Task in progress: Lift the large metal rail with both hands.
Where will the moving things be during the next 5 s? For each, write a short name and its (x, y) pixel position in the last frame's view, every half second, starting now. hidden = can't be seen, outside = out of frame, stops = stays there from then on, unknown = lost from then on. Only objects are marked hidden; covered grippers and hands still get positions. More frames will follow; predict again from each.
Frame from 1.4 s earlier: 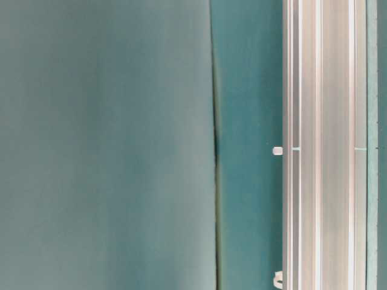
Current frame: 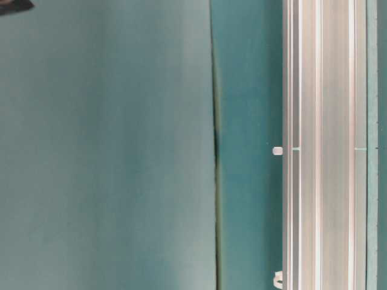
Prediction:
large metal rail: (324, 148) (324, 148) (324, 148) (324, 148) (324, 148) (324, 148) (323, 148) (323, 148) (315, 145) (234, 143) (141, 141)

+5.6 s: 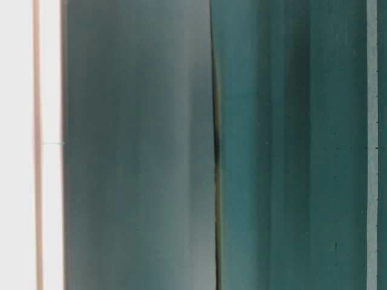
large metal rail: (18, 143) hidden hidden hidden hidden hidden (134, 140) (208, 143) (272, 147) (304, 154) (318, 151)

